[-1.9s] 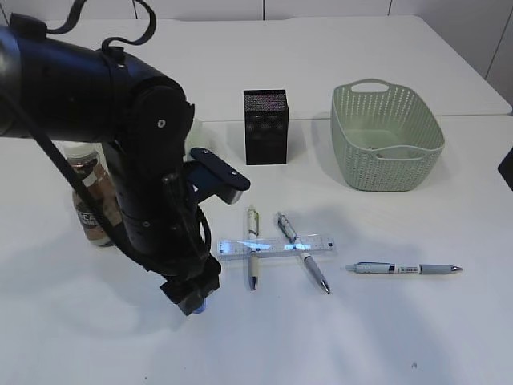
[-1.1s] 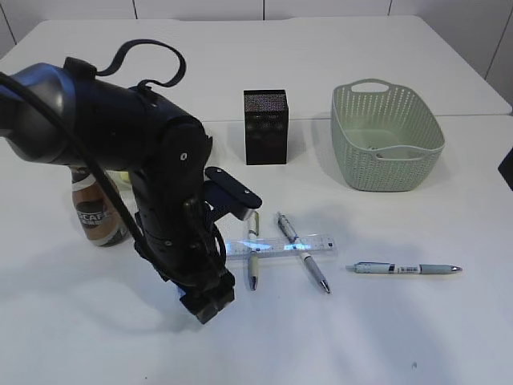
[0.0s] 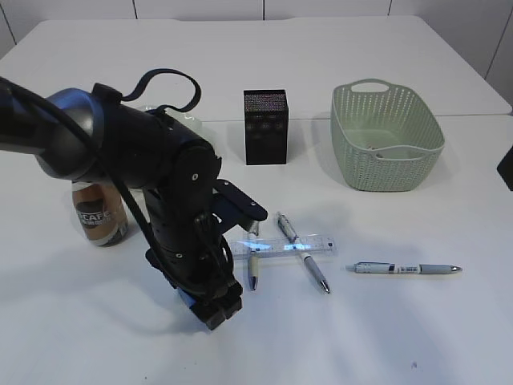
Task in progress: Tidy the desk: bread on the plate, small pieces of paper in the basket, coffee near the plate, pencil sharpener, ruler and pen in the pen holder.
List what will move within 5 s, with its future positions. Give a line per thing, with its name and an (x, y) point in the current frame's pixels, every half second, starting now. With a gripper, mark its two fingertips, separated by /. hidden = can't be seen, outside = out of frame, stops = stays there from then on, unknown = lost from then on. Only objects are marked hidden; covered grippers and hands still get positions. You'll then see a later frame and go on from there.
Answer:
blue pencil sharpener: (193, 299) (193, 299) hidden hidden hidden (201, 268) (228, 209) hidden hidden hidden hidden
robot's left gripper: (187, 285)/(219, 317) (189, 285)/(219, 315) (189, 289)/(213, 314) (189, 290)/(210, 311) (190, 291)/(208, 309) (188, 283)/(206, 302) (223, 191)/(244, 207) (260, 128)/(282, 141) (257, 80)/(280, 86) (247, 39)/(271, 40) (246, 46)/(269, 42)
robot's right gripper: outside (511, 181)/outside (511, 181)/outside (511, 181)/outside (510, 181)/outside (509, 181)/outside (508, 181)/outside (506, 178)/outside (493, 158)/outside (487, 146)/outside (486, 147)/outside

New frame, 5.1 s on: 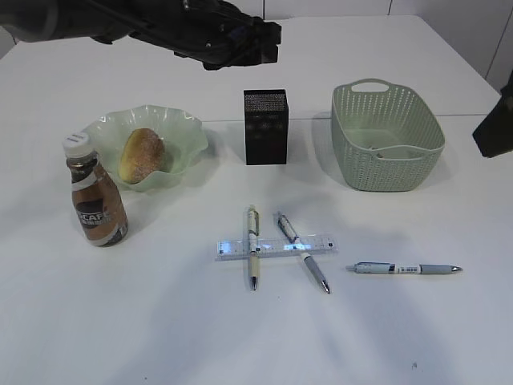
robot's left gripper: (250, 49)/(272, 45) (251, 63)/(271, 58) (259, 70)/(278, 62) (258, 78)/(275, 66) (263, 79)/(277, 62) (265, 80)/(279, 64) (263, 83)/(281, 72) (259, 80)/(278, 75) (255, 78)/(275, 73) (254, 76)/(274, 71) (260, 77)/(281, 72)
robot's right gripper: (486, 147)/outside (486, 147)/outside (484, 146)/outside (481, 140)/outside (481, 140)/outside (481, 140)/outside (481, 140)/outside (477, 140)/outside stops

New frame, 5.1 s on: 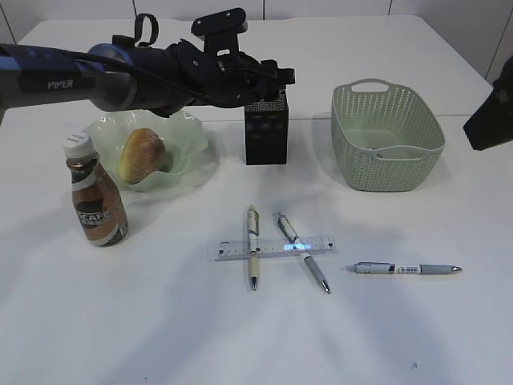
robot's left gripper: (260, 77)/(282, 72) (257, 78)/(285, 71) (261, 61)/(291, 60) (219, 41)/(251, 48) (160, 45)/(190, 57) outside outside/(2, 22) outside outside outside outside
robot's right gripper: (476, 140)/(511, 130) (476, 140)/(511, 130) (476, 140)/(511, 130) (476, 140)/(511, 130) (475, 141)/(511, 130) (483, 155)/outside (469, 175)/(493, 152) (425, 209)/(437, 185) (358, 186)/(364, 162) (317, 223)/(318, 196) (288, 225)/(287, 196)

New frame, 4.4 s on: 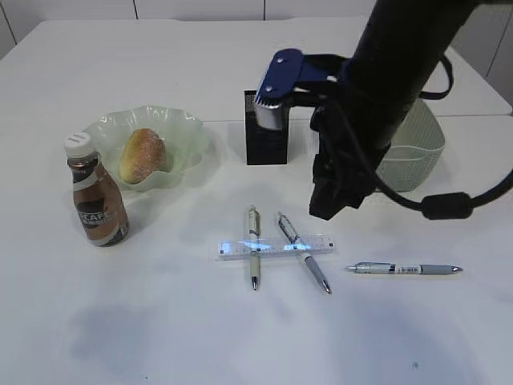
robot's right gripper: (323, 211)/(326, 184) (293, 224)/(291, 195) (277, 227)/(275, 199) (266, 240)/(264, 213) (245, 241)/(244, 213) (238, 259)/(238, 229) (235, 263)/(236, 234) (237, 264)/(237, 235) (237, 267)/(237, 238) (236, 262)/(236, 239) (235, 262)/(235, 240)

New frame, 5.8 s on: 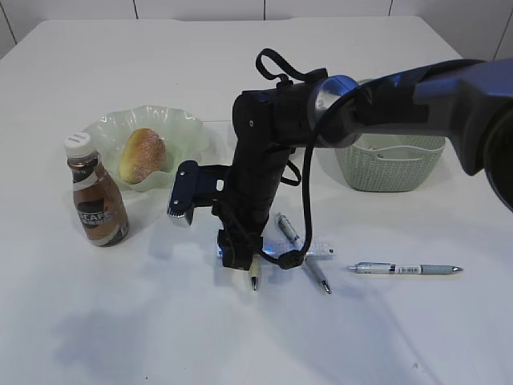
clear plastic ruler: (276, 249) (276, 247) (252, 208) (213, 121) (221, 36) (253, 12) (256, 44) (257, 56) (260, 58) (253, 50) (246, 61)
robot's right gripper: (232, 264)/(233, 243) (237, 269)/(237, 250) (208, 222)/(211, 203) (144, 105)/(156, 89) outside outside (228, 2)/outside (232, 21)/(246, 11) (237, 22)/(251, 12) (229, 11)/(243, 1) (222, 14)/(236, 4)

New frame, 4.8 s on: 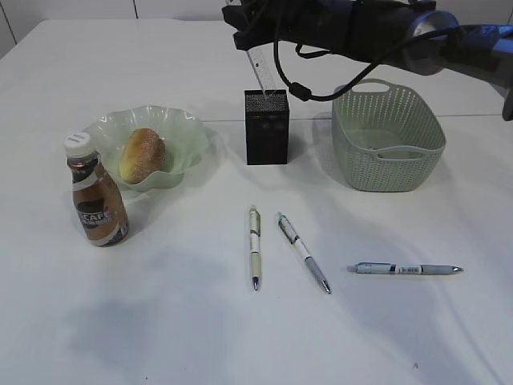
clear plastic ruler: (251, 50) (242, 72) (247, 89) (252, 104) (256, 117) stops
robot's right gripper: (228, 12)/(242, 2) (220, 38)/(233, 28) (224, 54)/(237, 45) (221, 58)/(242, 44) (218, 11)/(242, 0) outside (225, 33)/(240, 30) (326, 94)/(354, 90) (355, 7)/(391, 9) (441, 39)/(482, 35) (444, 157)/(482, 148)

